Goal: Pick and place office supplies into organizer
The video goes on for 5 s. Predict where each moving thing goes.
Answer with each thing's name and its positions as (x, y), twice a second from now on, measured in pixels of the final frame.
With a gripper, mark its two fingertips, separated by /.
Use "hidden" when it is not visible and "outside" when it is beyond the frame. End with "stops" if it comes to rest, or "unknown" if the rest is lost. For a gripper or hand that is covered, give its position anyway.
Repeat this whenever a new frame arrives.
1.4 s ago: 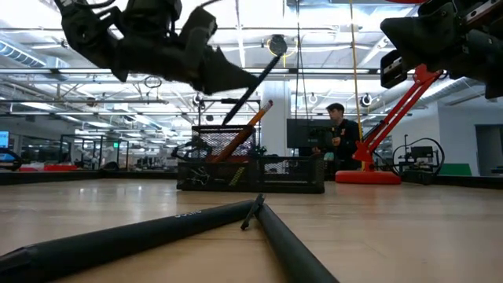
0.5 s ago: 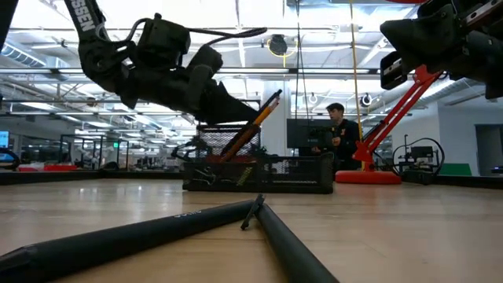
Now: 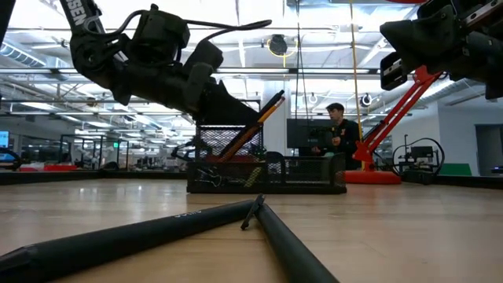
black pen: (251, 124) (246, 133) (240, 141) (234, 149) (234, 149) (234, 149) (234, 149) (234, 149) (234, 149) (234, 149) hidden
black pen: (291, 248) (291, 248) (291, 248) (291, 248) (291, 248) (291, 248) (291, 248) (291, 248) (291, 248) (280, 248) (265, 248)
black pen: (126, 240) (126, 240) (126, 240) (126, 240) (126, 240) (126, 240) (126, 240) (126, 240) (126, 240) (130, 241) (138, 244)
robot's left gripper: (259, 118)/(259, 118) (259, 107)/(260, 105) (224, 74)/(222, 71) (165, 83)/(165, 83) (161, 76)/(161, 76) (160, 78)/(159, 78) (160, 79)/(159, 79) (164, 75)/(163, 75) (156, 80)/(155, 80) (155, 78)/(153, 78) (153, 76)/(152, 76)
robot's right gripper: (384, 51)/(383, 51) (384, 51)/(383, 51) (384, 55)/(383, 55) (386, 88)/(385, 89) (381, 58)/(380, 58) outside outside (217, 56)/(242, 92) (228, 117)/(263, 150) (217, 231)/(266, 258) outside

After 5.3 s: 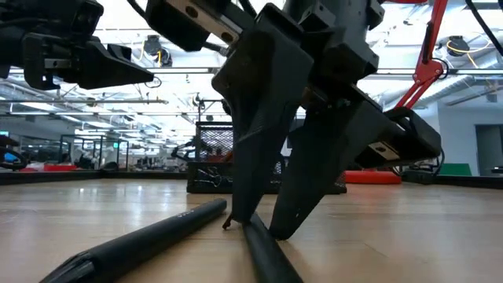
black pen: (265, 248) (351, 242) (382, 237) (350, 225) (322, 211) (322, 211) (322, 211) (322, 211) (322, 211) (332, 208) (332, 207)
black pen: (138, 244) (138, 244) (138, 244) (149, 243) (167, 242) stops
robot's left gripper: (153, 76)/(152, 76) (151, 77)/(150, 77) (150, 81)/(149, 81) (150, 81)/(149, 81) (149, 84)/(148, 84) (149, 86)/(148, 86) (149, 87)/(147, 88) (148, 90)/(147, 90) stops
robot's right gripper: outside outside outside outside (303, 212)/(304, 212) (296, 200)/(312, 204) (268, 167)/(293, 178) (295, 269)/(321, 265) outside outside outside/(333, 281)

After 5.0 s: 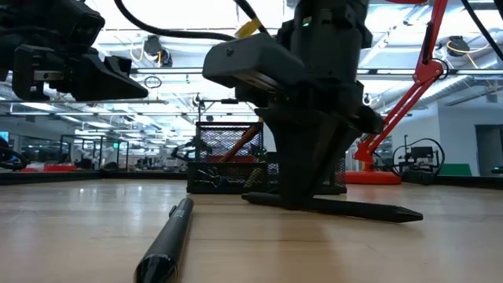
black pen: (332, 207) (287, 173) (238, 109) (211, 46) (233, 58) (228, 82) (222, 98) (214, 100) (212, 109) (222, 145) (222, 145)
robot's left gripper: (147, 93)/(146, 93) (147, 92)/(146, 92) (146, 97)/(145, 98) (146, 99)/(145, 100) (146, 99)/(145, 100) (146, 101)/(145, 101) (145, 104)/(144, 104) (146, 102)/(144, 103) (146, 103)/(144, 103) (144, 106)/(143, 107) (122, 108)/(120, 107)
robot's right gripper: outside/(333, 281) (261, 188)/(263, 188) (195, 120)/(197, 121) (196, 36)/(198, 37) (239, 63)/(240, 64) (221, 76)/(223, 76) (223, 95)/(224, 96) (210, 99)/(212, 99) (205, 99)/(216, 102) (210, 36)/(219, 38) (263, 50)/(263, 50)

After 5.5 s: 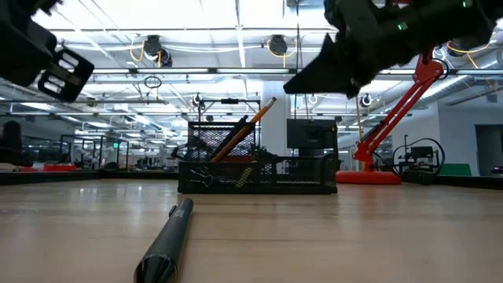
black pen: (167, 242) (167, 242) (162, 242) (126, 238) (61, 229) (24, 219) (26, 218) (41, 213) (99, 211) (131, 210) (131, 210)
robot's left gripper: (44, 59)/(39, 56) (162, 47)/(158, 45) (222, 126)/(218, 124) (121, 254)/(115, 257) (72, 198)/(64, 200) outside outside (35, 220)/(31, 222) (177, 190)/(176, 192) (200, 195)/(199, 197) (149, 218)/(145, 219)
robot's right gripper: (281, 97)/(281, 97) (293, 73)/(293, 73) (294, 53)/(294, 53) (295, 42)/(295, 42) (295, 39)/(295, 39) (295, 37)/(295, 37) (295, 37)/(295, 37) (295, 37)/(295, 37) (296, 41)/(296, 41) (296, 45)/(296, 45) (295, 45)/(295, 45)

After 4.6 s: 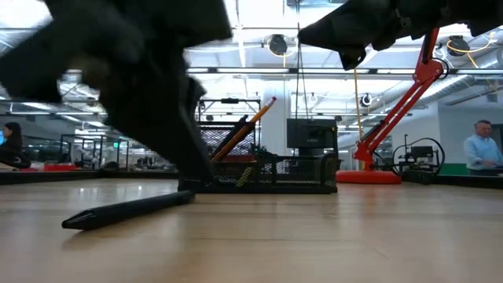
black pen: (130, 210) (131, 210) (93, 204) (95, 200) (96, 200) (96, 200) (96, 200) (96, 200) (96, 200) (131, 198) (189, 83)
robot's left gripper: (208, 180)/(207, 181) (142, 230)/(138, 232) (39, 245)/(34, 248) (31, 167)/(25, 168) (141, 149)/(135, 152) (138, 136)/(120, 149) (150, 152)/(143, 157) (162, 179)/(155, 184) (151, 225)/(140, 239) (164, 226)/(160, 230) (239, 67)/(239, 67)
robot's right gripper: (295, 46)/(295, 46) (295, 44)/(295, 44) (295, 43)/(295, 43) (295, 44)/(295, 44) outside (352, 5)/(352, 5) (367, 51)/(367, 51) (368, 50)/(368, 50) (368, 45)/(368, 45) stops

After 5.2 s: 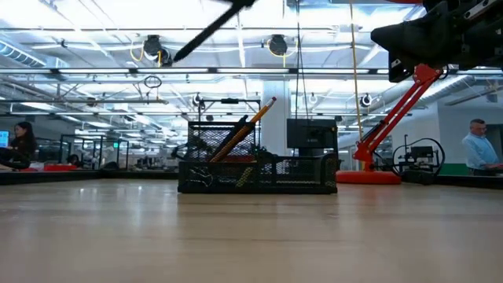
black pen: (214, 26) (229, 56) (224, 100) (228, 128) (228, 139) stops
robot's left gripper: (248, 7)/(248, 6) (247, 30)/(246, 29) (238, 79)/(237, 78) (248, 114)/(247, 114) (247, 120)/(246, 116) (209, 72)/(200, 62) (3, 109)/outside outside outside outside outside

